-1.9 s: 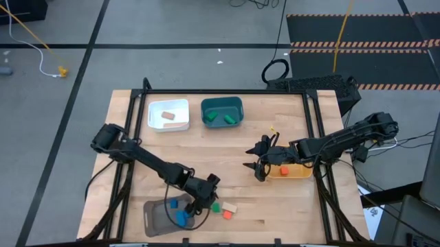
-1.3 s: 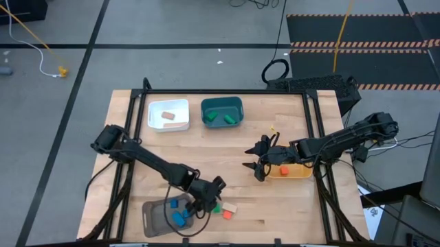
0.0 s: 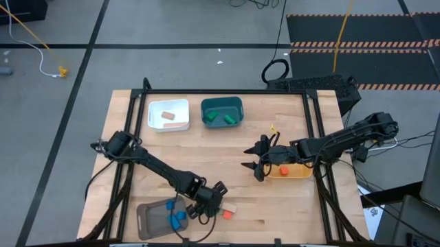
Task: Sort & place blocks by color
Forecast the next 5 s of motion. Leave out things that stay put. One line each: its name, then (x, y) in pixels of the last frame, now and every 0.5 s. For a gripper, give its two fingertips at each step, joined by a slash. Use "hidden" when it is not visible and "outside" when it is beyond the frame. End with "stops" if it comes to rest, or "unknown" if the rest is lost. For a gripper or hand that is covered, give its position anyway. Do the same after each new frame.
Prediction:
green cube: hidden hidden hidden hidden hidden (227, 148) (225, 132) hidden hidden hidden (219, 110)
robot's left gripper: (219, 202)/(210, 210) (221, 205)/(212, 212) (219, 204)/(214, 208) (220, 184)/(216, 189) (227, 146)/(226, 153) (225, 143)/(225, 150) (223, 120)/(224, 126) (224, 102)/(227, 107) (220, 99)/(223, 104) (217, 101)/(223, 107) (224, 113)/(228, 121)
robot's right gripper: (241, 163)/(244, 152) (241, 163)/(243, 152) (241, 163)/(243, 152) (241, 163)/(243, 152) (238, 162)/(240, 151) (234, 157)/(235, 146) (234, 153)/(236, 142) (234, 154)/(235, 143) (242, 123)/(251, 115) (245, 119)/(254, 112) (243, 123)/(251, 115)

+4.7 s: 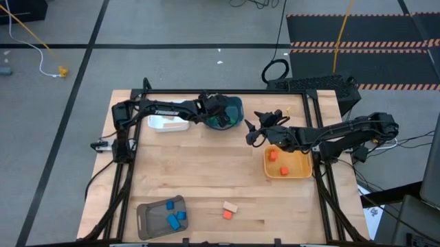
robot's left gripper: (218, 102)/(223, 109) (222, 120)/(226, 129) (209, 146)/(212, 156) (210, 167)/(212, 177) (225, 195)/(222, 206) (230, 204)/(226, 214) (233, 198)/(230, 208) (232, 201)/(229, 211) (231, 199)/(228, 209) (230, 201)/(228, 207) (229, 192)/(228, 198)
robot's right gripper: (245, 119)/(254, 112) (238, 129)/(245, 120) (237, 163)/(240, 153) (236, 187)/(237, 176) (238, 194)/(238, 183) (240, 200)/(240, 188) stops

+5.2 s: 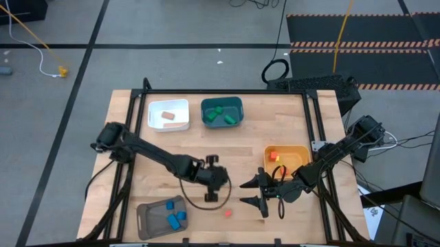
robot's left gripper: (224, 177)/(224, 184) (200, 134)/(202, 140) (161, 109)/(165, 113) (159, 115)/(164, 117) (162, 117)/(168, 120) (187, 127)/(190, 131) (191, 152)/(191, 158) (187, 160)/(186, 167) stops
robot's right gripper: (240, 199)/(240, 187) (240, 199)/(241, 187) (241, 199)/(241, 187) (240, 196)/(240, 184) (239, 196)/(240, 184) (235, 193)/(237, 181) (226, 206)/(227, 194) (227, 215)/(225, 202) (229, 217)/(227, 205) (229, 216)/(227, 208) (228, 213)/(228, 211)

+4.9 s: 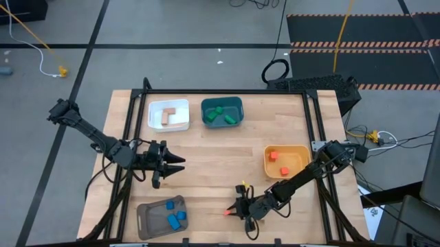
orange cube: (227, 212) (225, 218) (238, 193) (267, 159) (280, 159) (284, 160) stops
robot's left gripper: (186, 161)/(185, 168) (186, 161)/(185, 168) (186, 161)/(185, 168) (186, 155)/(186, 163) (186, 155)/(186, 163) (185, 154)/(185, 162) (173, 147)/(172, 155) (163, 135)/(164, 142) (161, 134)/(163, 140) (166, 144)/(168, 149) (167, 146)/(169, 152)
robot's right gripper: (228, 214)/(228, 210) (227, 218)/(227, 217) (240, 194)/(240, 192) (267, 161)/(267, 159) (282, 161)/(284, 160) (282, 167)/(287, 162) (277, 156)/(282, 149) (281, 141)/(286, 134) (274, 144)/(279, 138) (269, 140)/(272, 133) (273, 129)/(278, 122)

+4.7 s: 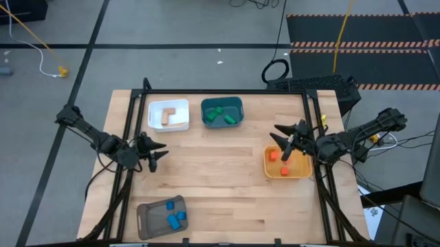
robot's right gripper: (271, 134)/(275, 127) (274, 128)/(280, 121) (274, 126)/(280, 119) (276, 117)/(283, 111) (278, 120)/(283, 115) (272, 128)/(278, 123) (269, 135)/(273, 128) stops

